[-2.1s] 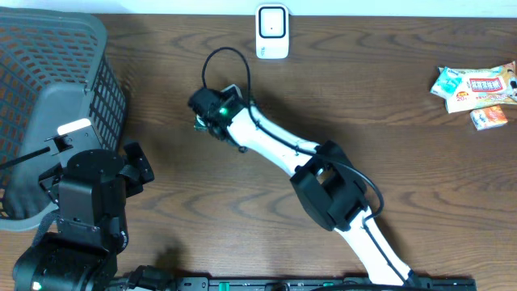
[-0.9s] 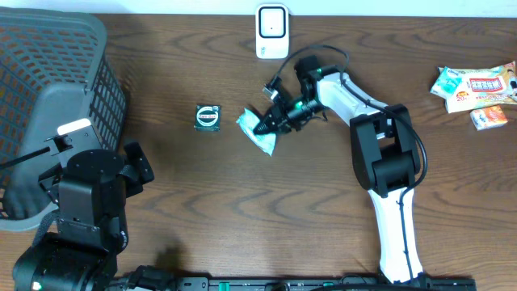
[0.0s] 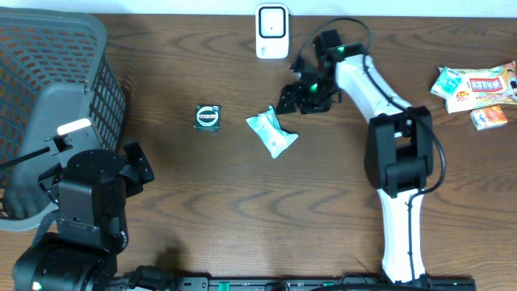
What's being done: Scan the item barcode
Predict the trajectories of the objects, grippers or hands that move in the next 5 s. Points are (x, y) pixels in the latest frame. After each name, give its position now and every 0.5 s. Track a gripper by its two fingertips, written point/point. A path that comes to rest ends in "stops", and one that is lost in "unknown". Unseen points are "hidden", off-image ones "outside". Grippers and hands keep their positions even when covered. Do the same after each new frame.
light teal soft packet: (272, 133) (272, 133) (271, 133) (276, 110) (281, 81) (275, 94) (275, 94) (275, 93) (274, 94) (295, 100) (320, 113)
robot's right gripper: (277, 112)/(300, 112) (261, 124)/(277, 121) (268, 130)/(268, 130) (271, 97)/(272, 97) (279, 75)/(280, 75) (272, 86)/(272, 86) (271, 84)/(272, 84) (272, 83)/(273, 83) (269, 87)/(270, 87) (300, 88)/(301, 88) (339, 106)/(340, 105)

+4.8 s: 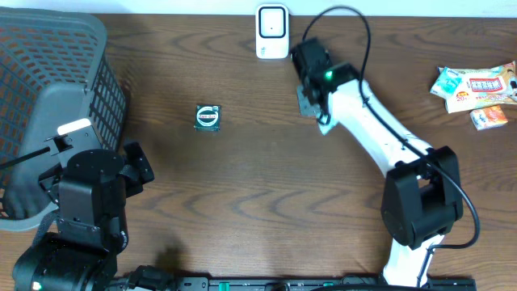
light teal soft packet: (320, 113) hidden hidden hidden (307, 137) (299, 121) (291, 105) (274, 78) (271, 82) stops
robot's right gripper: (322, 99)/(323, 99) (344, 107)/(346, 107) (309, 124)/(318, 121) (287, 130)/(299, 125) (298, 120)/(306, 118) (300, 134)/(301, 134) (288, 96)/(288, 96) (273, 21)/(273, 21) (265, 58)/(278, 54) (274, 44)/(288, 40) (262, 73)/(281, 67)

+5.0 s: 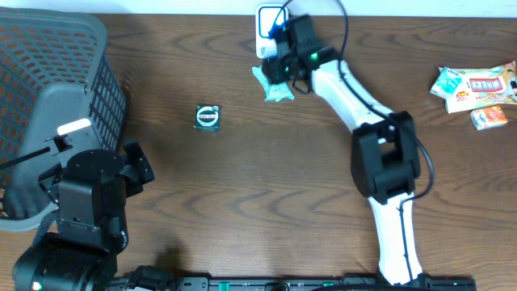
light teal soft packet: (273, 82) (273, 83) (274, 83) (281, 89) (287, 101) (288, 106) (287, 106) (285, 98) (276, 58) (267, 18) (266, 5)
robot's right gripper: (262, 73)/(281, 67) (259, 87)/(275, 81) (273, 83)/(273, 83) (277, 76)/(277, 76) (269, 110)/(288, 101) (269, 109)/(287, 100) (271, 89)/(291, 81) (279, 109)/(291, 103) (283, 102)/(284, 102) (272, 28)/(273, 27) outside

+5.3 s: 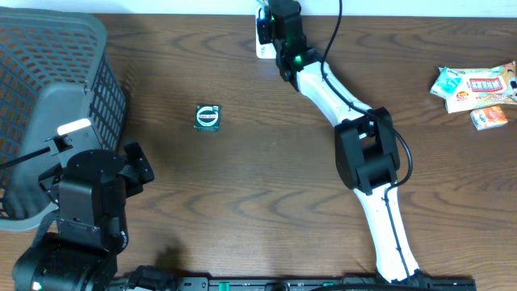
light teal soft packet: (267, 2) hidden hidden hidden hidden (468, 94) hidden (468, 94) stops
small teal tissue pack: (446, 83) (446, 83) (446, 83) (442, 84) (435, 87) (431, 88) stops
robot's right gripper: (272, 7)/(273, 7) (298, 9)/(299, 9) (425, 19)/(427, 19) (490, 69)/(492, 70) (465, 73)/(491, 83) (433, 48)/(459, 57) (309, 36)/(331, 36) (220, 84)/(246, 79) (193, 98)/(224, 94) (191, 120)/(221, 116) (210, 124)/(231, 121)

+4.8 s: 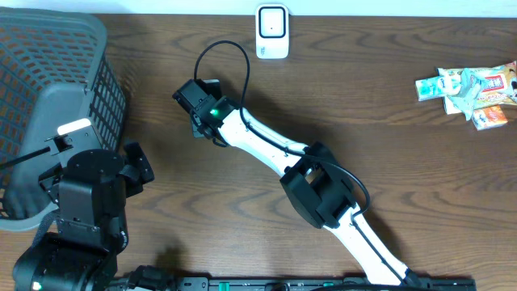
small dark green box: hidden hidden (251, 117) (256, 121) (262, 118) (262, 118) (262, 118) (262, 118) (263, 120) (266, 121) (269, 113)
robot's right gripper: (203, 122)/(224, 119) (225, 127)/(244, 122) (240, 126)/(255, 119) (260, 131)/(281, 120) (238, 107)/(273, 106) (236, 101)/(271, 115) (245, 110)/(277, 122) (250, 118)/(278, 127) (252, 127)/(274, 131) (256, 131)/(275, 131) (259, 124)/(280, 121)

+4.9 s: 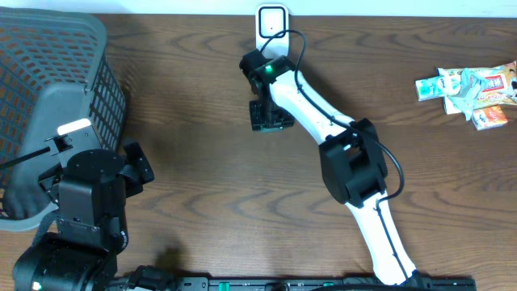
small dark green box: (272, 119) (258, 87) (271, 66) (275, 60) (273, 63) (272, 65) hidden hidden hidden hidden hidden
robot's right gripper: (260, 128)/(281, 126) (256, 102)/(271, 100) (270, 82)/(274, 82) (274, 76)/(275, 76) (274, 76)/(275, 75) (263, 92)/(275, 88) (300, 52)/(319, 47) (308, 16)/(327, 8) outside (271, 14)/(284, 3) (285, 13)/outside

